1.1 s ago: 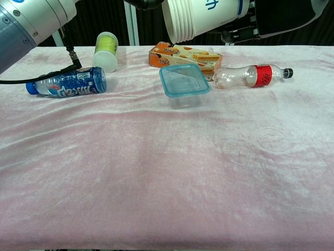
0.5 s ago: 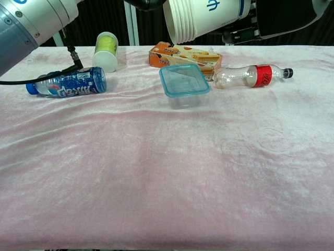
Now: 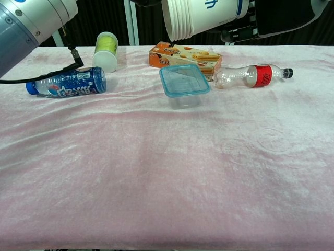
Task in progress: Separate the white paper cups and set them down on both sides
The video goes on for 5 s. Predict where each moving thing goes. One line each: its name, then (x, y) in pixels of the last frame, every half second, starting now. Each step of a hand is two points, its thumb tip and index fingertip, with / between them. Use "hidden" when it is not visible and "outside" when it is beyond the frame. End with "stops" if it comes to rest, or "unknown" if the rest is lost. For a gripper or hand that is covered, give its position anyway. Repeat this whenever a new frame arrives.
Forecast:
short stack of white paper cups: (197, 11) (193, 11) (172, 16) (119, 33) (49, 55) (28, 97) (38, 111) (37, 115) stops
taller stack of white paper cups: (212, 10) (216, 9) (227, 10) (247, 28) (276, 67) (273, 94) (265, 109) (264, 112) (266, 114) (270, 117) (270, 117)
left robot hand: (166, 0)/(174, 0) (161, 0)/(168, 0) (143, 0)/(151, 0) (105, 8)/(110, 7) (53, 27)/(56, 23) (34, 75)/(37, 71) (45, 90)/(46, 87) (45, 96)/(51, 90) (39, 92)/(53, 74) (25, 74)/(44, 42) outside
right robot hand: (218, 0)/(207, 30) (222, 0)/(210, 30) (233, 0)/(223, 31) (251, 19)/(243, 38) (277, 65)/(262, 56) (271, 105)/(256, 87) (262, 119)/(249, 102) (262, 122)/(249, 105) (272, 121)/(254, 96) (293, 117)/(266, 70) outside

